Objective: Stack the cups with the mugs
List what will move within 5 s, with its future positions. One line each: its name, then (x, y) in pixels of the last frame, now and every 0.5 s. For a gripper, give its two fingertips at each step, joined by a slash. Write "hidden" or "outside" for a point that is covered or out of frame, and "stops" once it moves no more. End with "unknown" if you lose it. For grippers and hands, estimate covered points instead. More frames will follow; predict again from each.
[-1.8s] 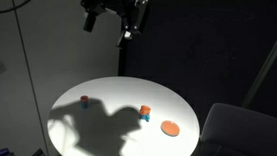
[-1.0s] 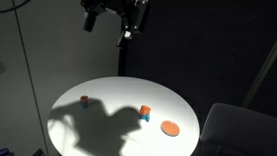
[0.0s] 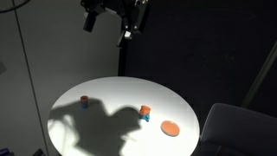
gripper: (117, 47)/(88, 32) (117, 47)/(88, 32) (117, 47)/(88, 32) (122, 49)/(93, 35) (132, 61)/(106, 52) (145, 72)/(121, 66) (156, 77)/(133, 73) (157, 78)/(134, 74) (156, 78)/(134, 76) (158, 84)/(138, 83) (159, 95)/(140, 94)

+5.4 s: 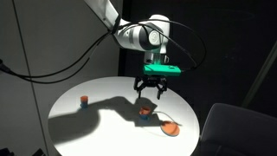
gripper: (158, 99)/(140, 98) (153, 100)/(136, 100) (147, 100)/(132, 101) (138, 101)/(123, 103) (127, 96)/(112, 99) (126, 90)/(110, 94) (125, 91)/(109, 95) (115, 91)/(102, 96) (102, 92)/(90, 97) (93, 97)/(81, 102) (88, 100)/(76, 105)

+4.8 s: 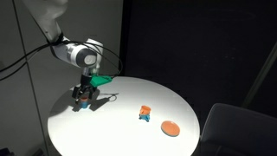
small orange cup: (84, 100) (84, 100) (85, 100) (92, 96) (103, 91) (114, 85) (124, 85) (134, 85) (143, 86) (146, 90) (147, 93)
small blue cup: (84, 104) (84, 105) (84, 105) (92, 101) (103, 96) (114, 91) (124, 90) (134, 91) (143, 92) (145, 95) (145, 98)
gripper: (90, 99)/(78, 104) (87, 102)/(77, 105) (86, 102)/(81, 105) (90, 95)/(84, 98) (101, 88)/(94, 89) (117, 88)/(109, 88) (131, 88)/(123, 87) (140, 89)/(132, 88) (146, 90)/(138, 89) (150, 94)/(142, 93) (149, 97)/(142, 96)

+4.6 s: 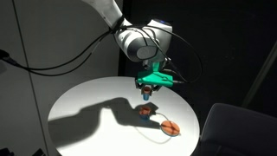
small orange cup: (147, 91) (146, 93) (146, 96) (148, 98) (149, 100) (148, 103) (147, 105) stops
small blue cup: (146, 96) (145, 99) (145, 102) (147, 104) (148, 106) (147, 108) stops
gripper: (150, 95)/(142, 94) (149, 98)/(142, 96) (149, 100)/(142, 99) (150, 102)/(143, 100) (151, 104)/(144, 102) (153, 105)/(143, 102) (151, 101)/(136, 97) (139, 91)/(125, 89) (123, 93)/(107, 89) (116, 93)/(101, 87) (113, 94)/(99, 88)

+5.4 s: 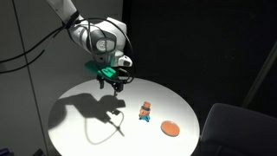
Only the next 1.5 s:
gripper: (115, 96)/(102, 89) (117, 98)/(107, 90) (116, 93)/(103, 88) (117, 88)/(102, 84)

